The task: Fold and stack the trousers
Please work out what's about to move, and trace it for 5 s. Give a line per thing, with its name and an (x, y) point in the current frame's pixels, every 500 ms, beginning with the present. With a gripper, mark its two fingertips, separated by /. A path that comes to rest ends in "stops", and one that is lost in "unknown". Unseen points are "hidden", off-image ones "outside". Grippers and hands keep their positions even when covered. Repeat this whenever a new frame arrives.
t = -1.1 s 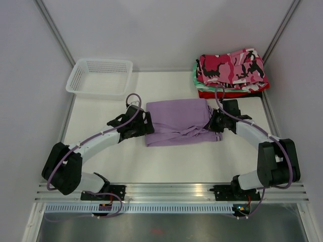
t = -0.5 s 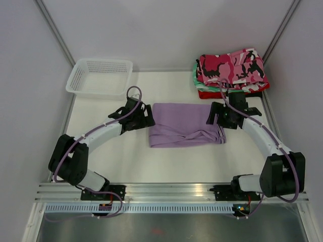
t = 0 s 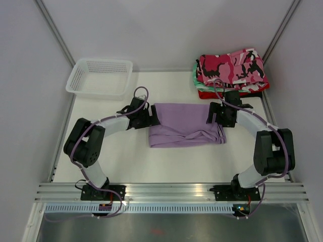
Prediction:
purple trousers: (186, 125) (185, 126) (176, 125) (194, 105) (213, 84) (230, 66) (232, 62) (236, 64) stops
robot's left gripper: (147, 126)/(160, 123) (158, 126)/(158, 126) (151, 122)/(151, 122) (152, 83)/(152, 83) (193, 62)/(193, 62) (200, 67)/(200, 67) (205, 65)/(205, 65) (178, 58)/(190, 52) (145, 74)/(162, 72) (128, 122)/(144, 122) (125, 125)/(140, 126)
robot's right gripper: (207, 122)/(222, 125) (209, 125)/(215, 127) (203, 124)/(203, 124) (212, 63)/(212, 63) (253, 51)/(253, 51) (257, 63)/(257, 63) (263, 56)/(263, 56) (262, 51)/(277, 56) (234, 64)/(250, 62) (222, 106)/(235, 108) (198, 114)/(210, 111)

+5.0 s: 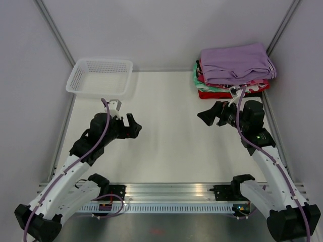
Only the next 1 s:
robot's left gripper: (125, 125)/(141, 126) (121, 126)/(136, 127) (118, 125)/(133, 127)
robot's right gripper: (198, 114)/(210, 111) (199, 126)/(210, 119) (202, 131)/(213, 124)

